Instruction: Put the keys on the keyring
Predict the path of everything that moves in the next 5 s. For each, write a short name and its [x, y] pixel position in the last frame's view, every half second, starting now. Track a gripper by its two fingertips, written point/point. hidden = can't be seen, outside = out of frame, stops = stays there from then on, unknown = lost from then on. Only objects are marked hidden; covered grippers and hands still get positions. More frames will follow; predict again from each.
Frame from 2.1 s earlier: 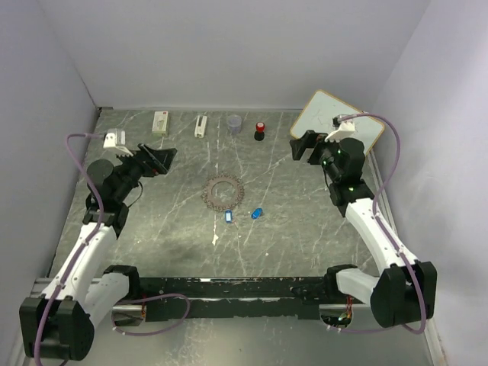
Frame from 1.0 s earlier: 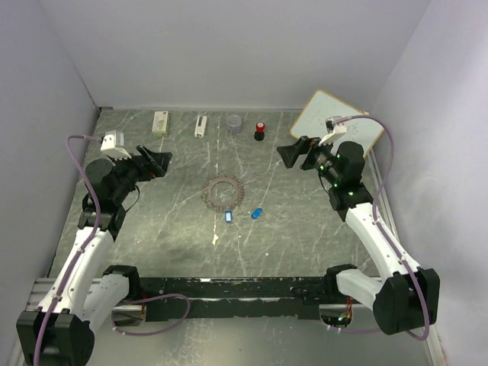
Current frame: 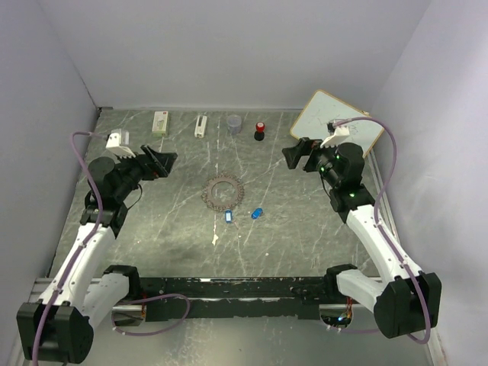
robot's left gripper: [156, 155]/[175, 154] [183, 157]/[203, 160] [170, 156]/[193, 158] [152, 152]/[178, 153] [152, 155]/[177, 156] [151, 156]/[177, 156] [158, 154]/[182, 152] [163, 154]/[186, 153] stops
robot's right gripper: [283, 149]/[307, 148] [267, 152]/[293, 149] [301, 177]/[329, 175] [311, 187]/[338, 189] [313, 181]/[340, 185] stops

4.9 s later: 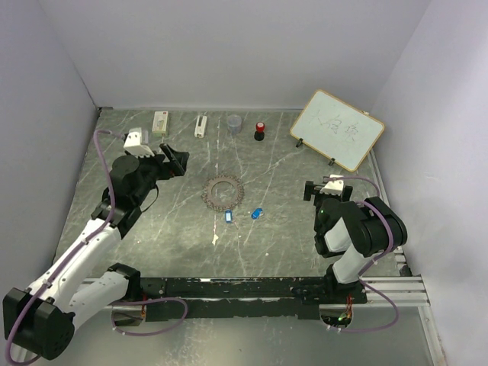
robot's left gripper: [164, 155]/[186, 153] [161, 154]/[185, 153] [170, 158]/[192, 159] [180, 164]/[200, 166] [213, 193]/[227, 198] [225, 191]/[237, 195] [233, 198]/[242, 199] [233, 203]/[242, 205] [232, 202]/[240, 204] [234, 201]/[240, 202] [238, 201]/[238, 201]
robot's right gripper: [313, 181]/[340, 185] [313, 180]/[340, 184] [299, 153]/[327, 156] [274, 159]/[297, 158] [280, 177]/[300, 176] [282, 179]/[302, 179] stops

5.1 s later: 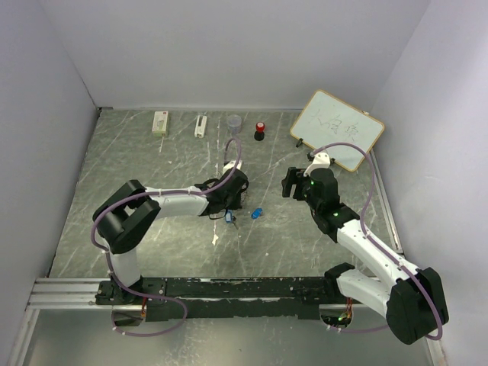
large metal keyring disc: [224, 192] [221, 188] [218, 184] [218, 183] [223, 185] [224, 185] [222, 186] [221, 186] [220, 187] [225, 187] [231, 184]
robot's left gripper: [238, 201]/[238, 201] [233, 190]/[233, 190] [216, 183]/[216, 183] [215, 179]/[215, 179] [220, 178]/[220, 178] [221, 179]/[221, 179] [221, 179]/[221, 179] [222, 179]/[222, 179] [223, 179]/[223, 179] [227, 178]/[227, 178] [227, 173]/[227, 173]
robot's right gripper: [283, 181]/[303, 180] [282, 182]/[301, 182] [274, 185]/[293, 183] [273, 183]/[292, 181] [262, 181]/[280, 177] [240, 179]/[256, 175] [233, 179]/[249, 176] [225, 177]/[240, 178] [229, 177]/[245, 179] [225, 168]/[241, 171] [229, 152]/[244, 156]

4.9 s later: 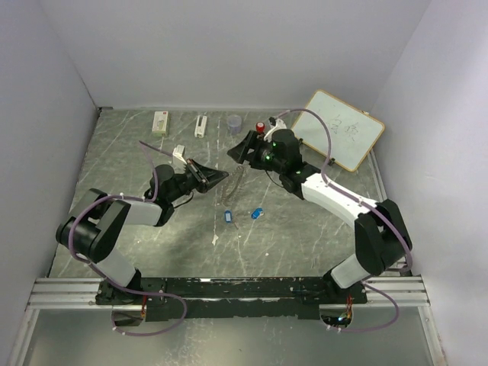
large metal keyring disc: [232, 185] [231, 184] [232, 184] [230, 179] [233, 180] [235, 184] [233, 183] [228, 179] [225, 183] [222, 182] [227, 178]
robot's left gripper: [227, 173]/[227, 173] [229, 172]/[229, 172] [229, 172]/[229, 172] [229, 165]/[229, 165] [229, 167]/[229, 167] [231, 174]/[231, 174] [231, 174]/[231, 174] [222, 161]/[222, 161] [220, 169]/[220, 169] [222, 169]/[222, 169] [227, 166]/[227, 166]
robot's right gripper: [228, 152]/[244, 156] [230, 167]/[245, 171] [227, 168]/[241, 172] [225, 175]/[239, 178] [226, 162]/[241, 166] [225, 152]/[239, 156] [230, 157]/[245, 160] [237, 167]/[253, 170] [235, 172]/[250, 172] [225, 183]/[242, 177] [237, 181]/[240, 179]

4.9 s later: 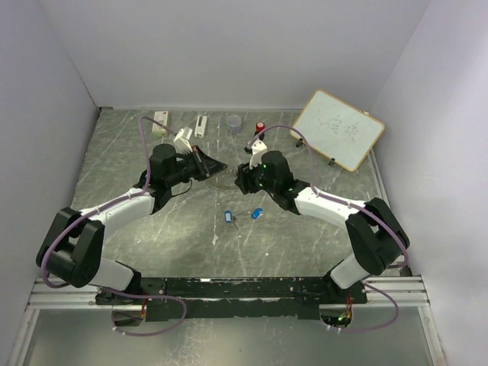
large metal keyring disc: [226, 178] [228, 177] [230, 176] [231, 178] [232, 181] [231, 182] [230, 181] [229, 184] [229, 187] [228, 189] [226, 192]
robot's left gripper: [226, 166]/[226, 166] [222, 162]/[232, 160] [209, 161]/[222, 158] [206, 168]/[215, 163] [200, 166]/[212, 164] [199, 159]/[212, 166] [208, 160]/[218, 171] [213, 165]/[220, 177] [224, 170]/[229, 179] [232, 173]/[233, 177] [231, 177]/[232, 178]
robot's right gripper: [235, 181]/[244, 176] [238, 186]/[240, 185] [238, 183]/[240, 181] [241, 185]/[242, 184] [242, 186]/[243, 185] [246, 179]/[246, 178] [242, 186]/[242, 185] [240, 185]/[241, 184] [241, 187]/[241, 186] [241, 190]/[241, 188] [241, 191]/[241, 189]

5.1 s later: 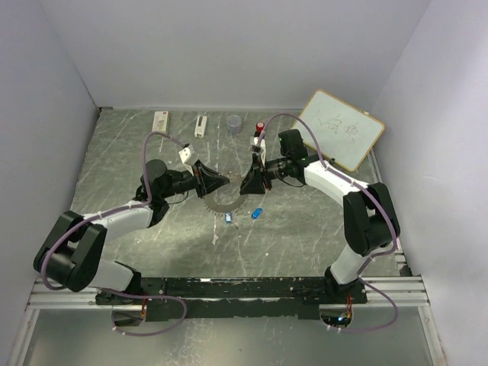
large metal keyring disc: [225, 193] [223, 192] [223, 193] [224, 194] [226, 196] [225, 196] [206, 186] [197, 187] stops
robot's left gripper: [228, 179]/[229, 180] [223, 179]/[224, 179] [225, 181]/[225, 182] [225, 182]/[226, 183] [225, 185]/[225, 186] [224, 186]/[225, 187] [202, 173]/[203, 174] [193, 175]/[193, 175] stops
robot's right gripper: [240, 192]/[240, 186] [236, 168]/[243, 159] [235, 169]/[245, 162] [232, 171]/[243, 164] [254, 167]/[272, 163] [262, 173]/[281, 169] [248, 200]/[261, 196] [227, 211]/[238, 211] [221, 217]/[230, 219] [226, 220]/[235, 222] [226, 216]/[233, 218]

